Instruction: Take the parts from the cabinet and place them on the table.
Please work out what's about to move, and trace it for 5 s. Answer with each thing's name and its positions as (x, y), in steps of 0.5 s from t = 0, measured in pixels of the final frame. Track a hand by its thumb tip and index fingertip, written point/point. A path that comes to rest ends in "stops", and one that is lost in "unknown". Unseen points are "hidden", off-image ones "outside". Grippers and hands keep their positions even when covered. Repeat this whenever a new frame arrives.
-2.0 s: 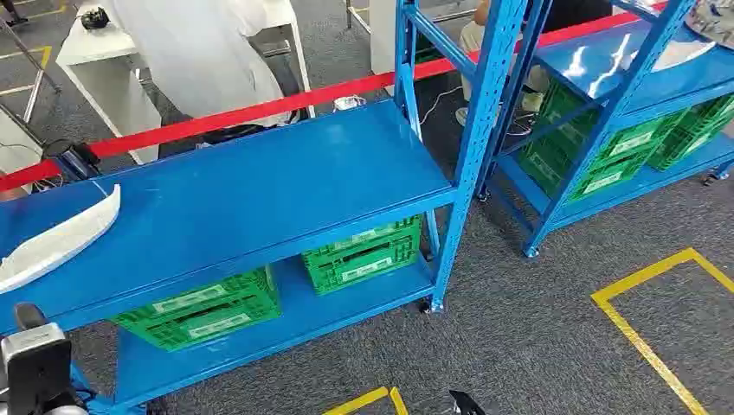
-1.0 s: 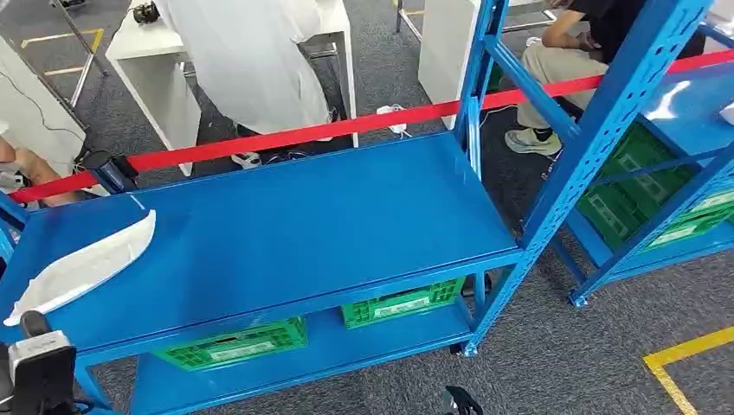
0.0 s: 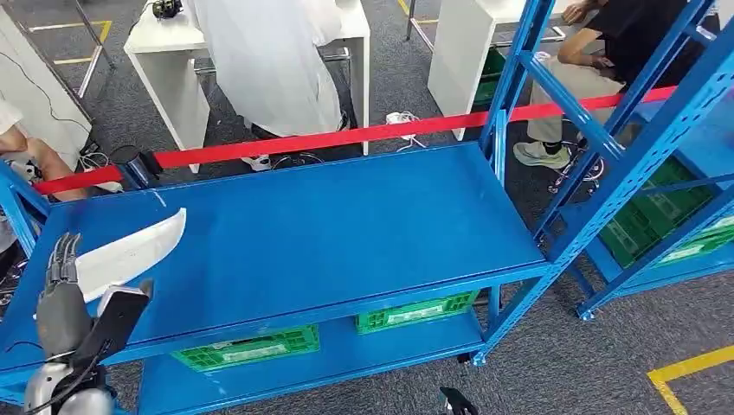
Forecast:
left robot hand: (148, 283)/(78, 234) (123, 290)/(85, 251) (80, 295)/(38, 259) (61, 307)/(16, 272) (60, 315)/(19, 297) (64, 321)/(17, 299) (71, 323)/(14, 286) (83, 310)/(26, 274) (100, 289)/(48, 257) (133, 293)/(97, 240) (148, 291)/(122, 234)

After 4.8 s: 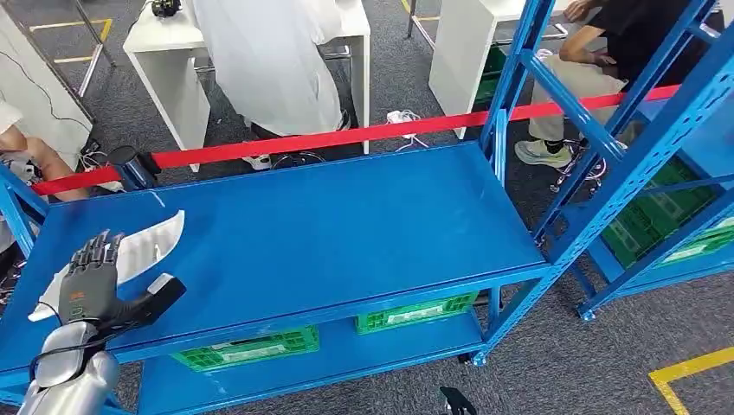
white curved plastic panel: (114, 263) (114, 264) (112, 265) (108, 266) (99, 263) (116, 242) (161, 224) (207, 222) (211, 230) (204, 237) (197, 243)
left robot hand: (150, 292)/(122, 234) (146, 290)/(122, 234) (132, 291)/(122, 254) (117, 292)/(118, 272) (110, 286)/(109, 273) (132, 266)/(135, 256) (174, 256)/(178, 242) (217, 267)/(222, 248) (220, 279)/(226, 257) (214, 286)/(220, 265) (209, 292)/(213, 273)

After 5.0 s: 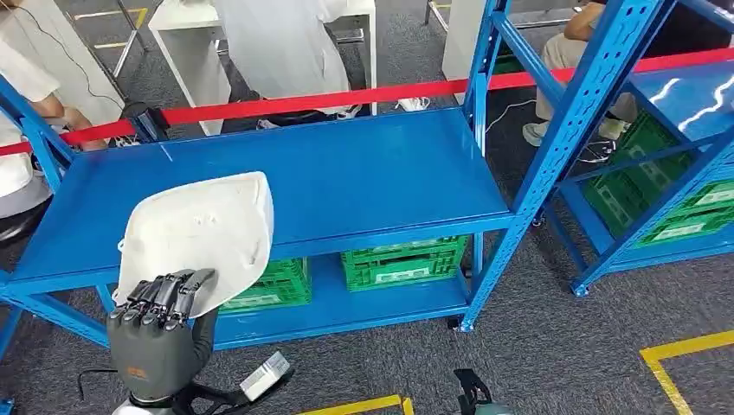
white curved plastic panel: (197, 243) (209, 230) (206, 222) (202, 217) (194, 216) (185, 216) (181, 216) (177, 211) (180, 205) (185, 203) (190, 201)
left robot hand: (209, 292)/(213, 273) (218, 280)/(224, 259) (217, 273)/(221, 251) (215, 268)/(219, 247) (210, 269)/(213, 248) (204, 268)/(205, 250) (199, 264)/(198, 253) (198, 261)/(195, 250) (200, 258)/(198, 245) (205, 253)/(203, 240) (210, 249)/(209, 235)

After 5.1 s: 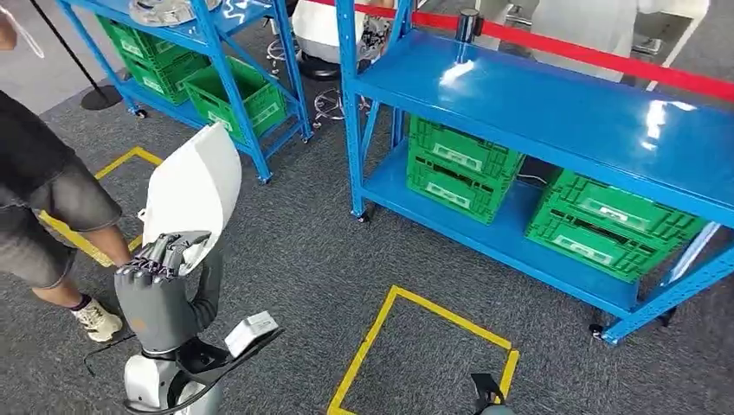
white curved plastic panel: (192, 201) (192, 195) (176, 203) (148, 202) (148, 202) (156, 205) (166, 220) (169, 224) (165, 226) (173, 221) (190, 219)
left robot hand: (211, 248)/(210, 234) (211, 243)/(210, 228) (197, 252)/(196, 238) (175, 254)/(172, 241) (175, 255)/(172, 241) (183, 257)/(179, 242) (188, 268)/(187, 252) (191, 273)/(188, 259) (189, 274)/(185, 261) (192, 269)/(189, 257) (203, 267)/(190, 260)
human hand: outside outside (62, 166)/(54, 171) (151, 134)/(145, 139) (205, 113)/(199, 117) (280, 99)/(275, 104) (339, 100)/(334, 104) (413, 104)/(408, 108) (469, 108)/(463, 111) (534, 113)/(529, 116) (598, 127)/(593, 128)

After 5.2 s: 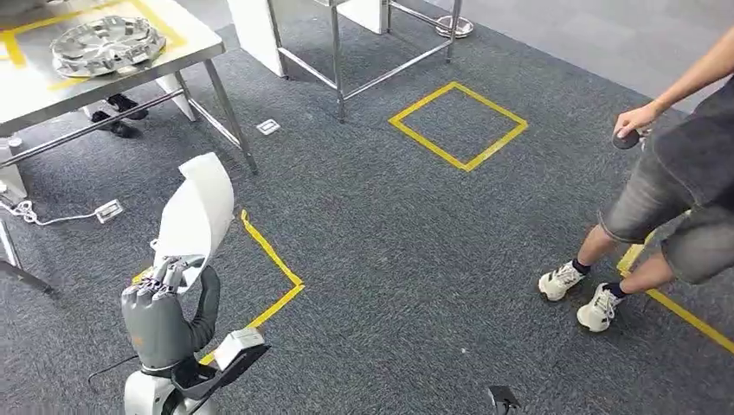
white curved plastic panel: (197, 220) (208, 227) (202, 231) (209, 225) (210, 218) (205, 213) (188, 222) (183, 215) stops
left robot hand: (208, 268)/(187, 263) (214, 275)/(213, 266) (210, 278)/(210, 268) (217, 271)/(218, 261) (217, 265)/(218, 253) (214, 261)/(209, 250) (203, 272)/(190, 263) (201, 267)/(184, 255) (203, 267)/(189, 255) (200, 267)/(182, 256) (200, 268)/(182, 257)
human hand: (619, 135)/(615, 134) (700, 183)/(695, 178) outside outside outside outside outside outside outside outside outside

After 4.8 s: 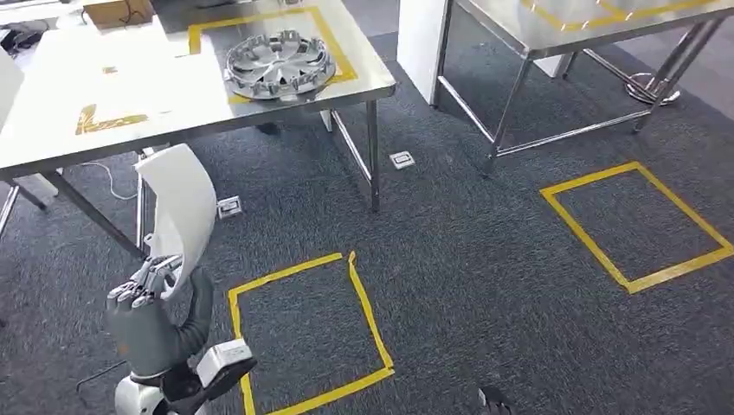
white curved plastic panel: (181, 217) (182, 216) (186, 217) (188, 215) (192, 217) (188, 222) (183, 227) (174, 228) (180, 227) (169, 229) (165, 228)
left robot hand: (198, 268)/(181, 258) (202, 267)/(182, 256) (204, 266)/(188, 256) (204, 265)/(189, 254) (205, 265)/(193, 254) (200, 268)/(190, 259) (194, 273)/(185, 265) (185, 274)/(175, 267) (193, 272)/(193, 263) (185, 273)/(185, 261) (181, 272)/(181, 259)

